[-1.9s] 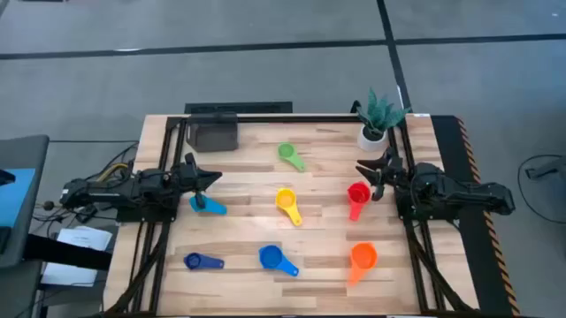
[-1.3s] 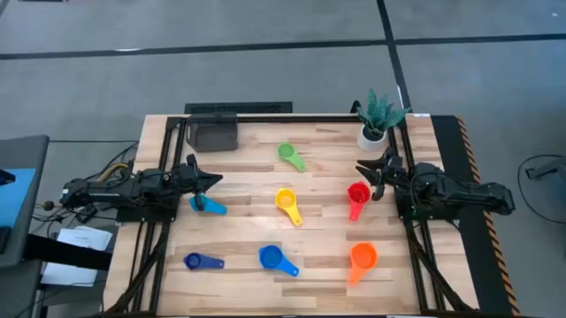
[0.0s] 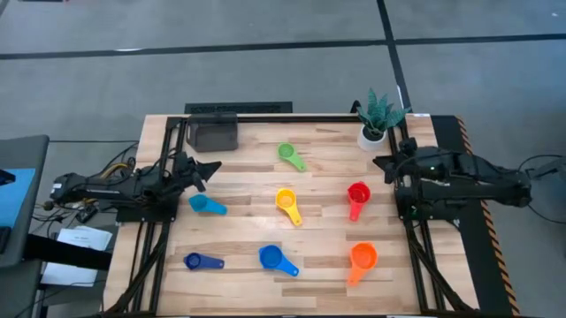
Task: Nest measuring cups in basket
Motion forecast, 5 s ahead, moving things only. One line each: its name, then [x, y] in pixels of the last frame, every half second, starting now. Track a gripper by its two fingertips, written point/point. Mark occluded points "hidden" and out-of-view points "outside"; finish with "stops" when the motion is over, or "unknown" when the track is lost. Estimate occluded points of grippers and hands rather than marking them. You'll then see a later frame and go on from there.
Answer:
robot's left gripper: [222, 163]/[222, 163] [231, 168]/[231, 168] [240, 165]/[241, 168] [256, 167]/[257, 172] [308, 189]/[310, 194] [347, 216]/[350, 222] [357, 230]/[359, 235] [351, 230]/[353, 236] [352, 228]/[355, 233] [358, 230]/[361, 235] [358, 230]/[361, 236]
robot's right gripper: [373, 162]/[376, 160] [376, 182]/[381, 181] [371, 204]/[379, 201] [373, 212]/[379, 207] [379, 220]/[384, 214] [385, 222]/[390, 216] [384, 220]/[390, 214] [384, 223]/[390, 217] [382, 219]/[388, 213] stops

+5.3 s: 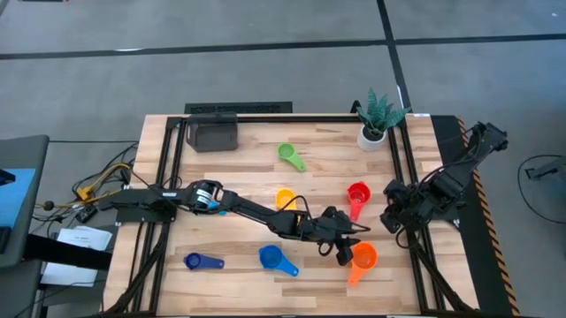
orange measuring cup: [362, 261] [360, 260] [358, 259] [356, 257] [356, 256] [357, 251] [354, 245] [352, 239] [341, 250] [329, 252] [322, 253]
robot's left gripper: [358, 233]/[361, 241] [355, 238]/[358, 247] [352, 239]/[355, 247] [353, 243]/[353, 245] [353, 240]/[354, 240] [353, 240]/[353, 240] [354, 221]/[354, 221] [346, 228]/[346, 228] [335, 237]/[335, 237] [323, 237]/[323, 237] [313, 240]/[313, 240]

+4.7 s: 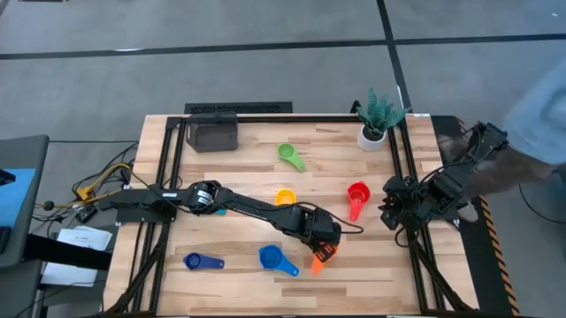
robot's left gripper: [317, 239]/[317, 239] [309, 241]/[309, 241] [306, 243]/[307, 244] [303, 241]/[309, 246] [284, 186]/[293, 192] [293, 192]/[302, 197] [333, 165]/[340, 169] [350, 166]/[356, 172] [353, 174]/[358, 180] [351, 179]/[355, 186] [347, 178]/[351, 185]
robot's right gripper: [379, 208]/[384, 201] [378, 208]/[383, 200] [377, 209]/[382, 201] [376, 210]/[381, 201] [375, 210]/[381, 201] [374, 207]/[381, 198] [378, 210]/[386, 203] [382, 208]/[392, 203] [384, 211]/[394, 207] stops

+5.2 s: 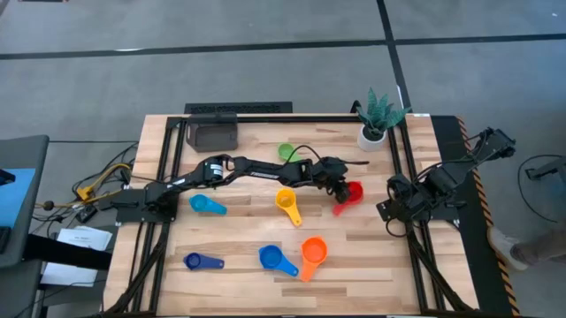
red measuring cup: [349, 196] [348, 194] [348, 200] [344, 213] [337, 229] [325, 250] [314, 256] [314, 252] stops
robot's left gripper: [347, 179]/[351, 185] [350, 182]/[350, 183] [346, 188]/[346, 188] [340, 199]/[340, 199] [332, 216]/[332, 217] [316, 243]/[316, 243] [309, 240]/[309, 240] stops
robot's right gripper: [385, 213]/[396, 209] [385, 213]/[396, 209] [385, 211]/[395, 207] [381, 208]/[390, 202] [377, 210]/[385, 202] stops

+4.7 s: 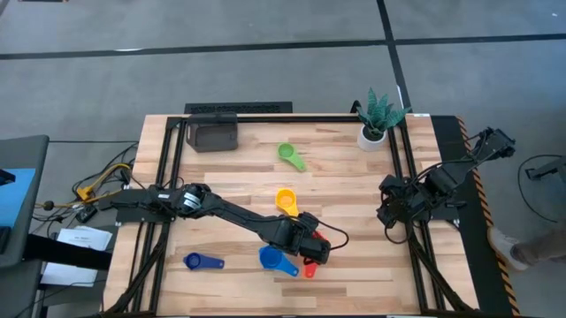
robot's left gripper: [308, 237]/[311, 239] [308, 233]/[313, 237] [273, 230]/[278, 234] [273, 219]/[279, 223] [257, 248]/[264, 249] [245, 259]/[250, 259] [239, 253]/[242, 254] [257, 249]/[263, 250] [258, 253]/[270, 254] [261, 259]/[267, 260] [264, 257]/[265, 257]
robot's right gripper: [377, 212]/[384, 203] [378, 213]/[384, 203] [368, 227]/[371, 218] [365, 224]/[370, 215] [363, 220]/[369, 212] [358, 207]/[365, 200] stops

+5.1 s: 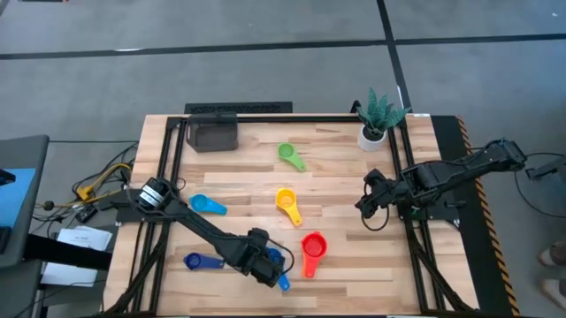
blue measuring cup: [275, 265] [276, 255] [287, 238] [310, 233] [314, 242] [312, 246] stops
robot's left gripper: [265, 256]/[265, 256] [272, 241]/[272, 241] [287, 220]/[287, 221] [309, 217]/[309, 217] [312, 227]/[312, 227] [311, 232]/[311, 232] [308, 231]/[309, 232] [306, 230]/[308, 233] [281, 215]/[284, 219] [268, 205]/[271, 209] [257, 207]/[259, 212]
robot's right gripper: [355, 207]/[362, 202] [357, 212]/[363, 206] [360, 217]/[365, 214] [361, 217]/[366, 214] [361, 217]/[366, 214] [361, 217]/[366, 214] [361, 217]/[366, 214] [361, 217]/[366, 214] [345, 233]/[348, 230] [332, 250]/[336, 248] [325, 264]/[328, 263]

